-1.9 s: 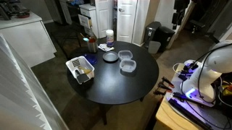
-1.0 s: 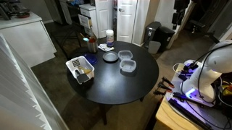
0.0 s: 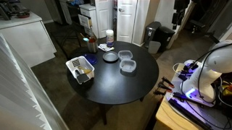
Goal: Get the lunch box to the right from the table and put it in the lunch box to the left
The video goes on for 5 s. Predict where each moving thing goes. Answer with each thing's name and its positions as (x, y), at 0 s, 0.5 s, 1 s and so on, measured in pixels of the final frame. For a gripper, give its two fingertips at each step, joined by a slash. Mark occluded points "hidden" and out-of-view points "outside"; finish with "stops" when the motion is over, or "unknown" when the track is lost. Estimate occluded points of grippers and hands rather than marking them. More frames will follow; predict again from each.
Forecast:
gripper: (179, 25)/(174, 29) (177, 25)/(172, 29) (161, 31)/(156, 34) (151, 35)/(146, 39) (149, 37)/(144, 41) (148, 38)/(143, 42) (141, 45)/(137, 48) (139, 47)/(135, 51) (139, 45)/(134, 49) (134, 45)/(128, 46) (129, 49)/(123, 50)

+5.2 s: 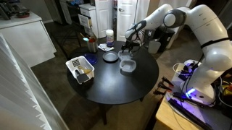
clear plastic lunch box: (125, 56) (126, 56) (126, 56) (126, 56) (126, 56) (126, 56) (126, 56) (125, 55) (125, 52) (127, 47) (131, 51)
gripper: (129, 52)/(123, 53) (130, 55)/(124, 55) (129, 52)/(123, 52) (135, 51)/(129, 52) (137, 52)/(131, 53) (135, 53)/(129, 54) (133, 54)/(129, 55) (131, 54)/(130, 54) (130, 50)/(130, 50) (132, 44)/(132, 44) (136, 47)/(135, 47)

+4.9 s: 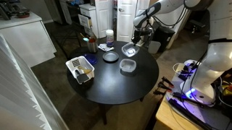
clear plastic lunch box: (130, 50) (131, 56) (127, 62) (126, 63) (125, 64) (125, 64) (125, 64) (125, 64) (124, 64) (124, 64) (124, 67)
gripper: (135, 46)/(135, 46) (136, 52)/(136, 53) (133, 58)/(132, 58) (132, 59)/(132, 59) (133, 59)/(130, 58) (135, 59)/(129, 59) (135, 61)/(131, 61) (133, 62)/(132, 62) (130, 61)/(130, 61) (131, 62)/(129, 62) (133, 62)/(128, 61)

